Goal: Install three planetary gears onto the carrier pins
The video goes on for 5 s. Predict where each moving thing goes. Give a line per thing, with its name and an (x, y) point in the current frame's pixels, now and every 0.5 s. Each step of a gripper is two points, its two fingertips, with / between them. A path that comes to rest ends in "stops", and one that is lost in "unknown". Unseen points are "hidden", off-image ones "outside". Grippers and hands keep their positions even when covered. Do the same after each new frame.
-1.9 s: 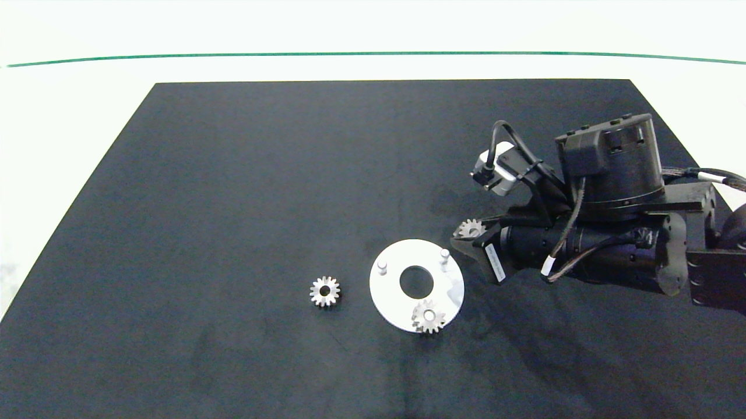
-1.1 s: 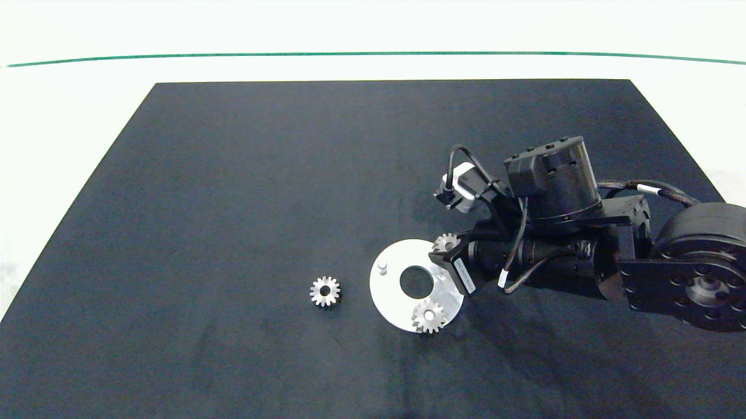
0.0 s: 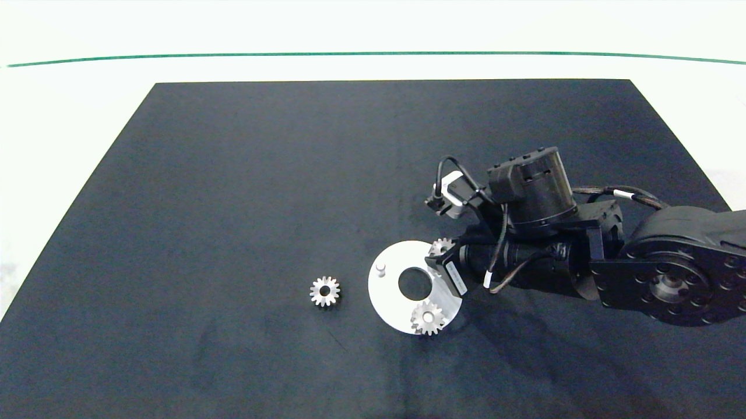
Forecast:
robot's left gripper: outside outside outside (44, 380)/outside (160, 320)/(218, 377) (231, 283)/(281, 332) (257, 279)/(303, 326) (278, 276)/(323, 322) (288, 274)/(329, 316) (300, 278)/(334, 313) (308, 277)/(335, 303)
robot's right gripper: (415, 267)/(460, 231) (416, 263)/(462, 228) (517, 244)/(579, 203) outside outside stops

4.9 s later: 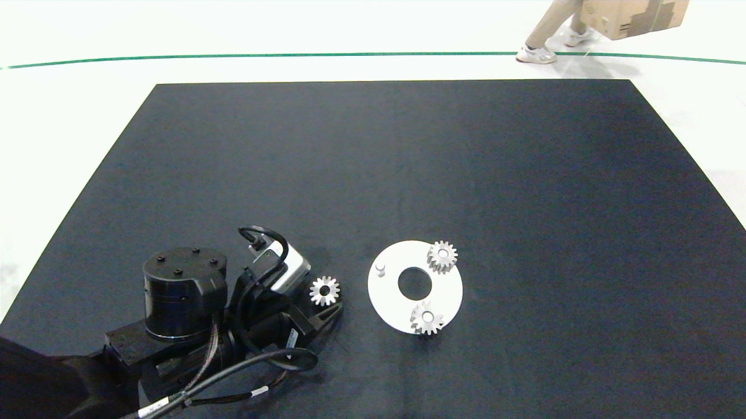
small silver gear: (325, 291) (325, 291) (325, 290) (324, 289) (324, 290) (349, 281) (371, 268) (381, 261) stops
robot's left gripper: (306, 274)/(335, 303) (311, 279)/(333, 301) (316, 284)/(331, 300) (320, 287)/(328, 295) (322, 291)/(325, 293) (342, 279)/(345, 282) (370, 269)/(373, 272) (380, 262)/(383, 265) stops

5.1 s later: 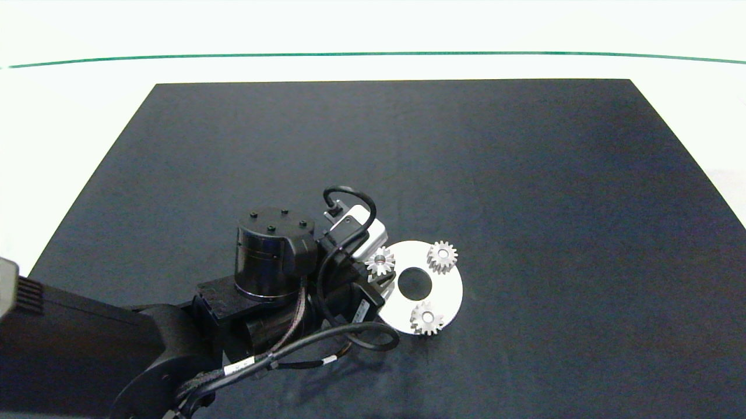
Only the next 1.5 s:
robot's left gripper: (377, 261)/(380, 264) (375, 261)/(378, 264) (355, 242)/(402, 288) (353, 240)/(401, 285)

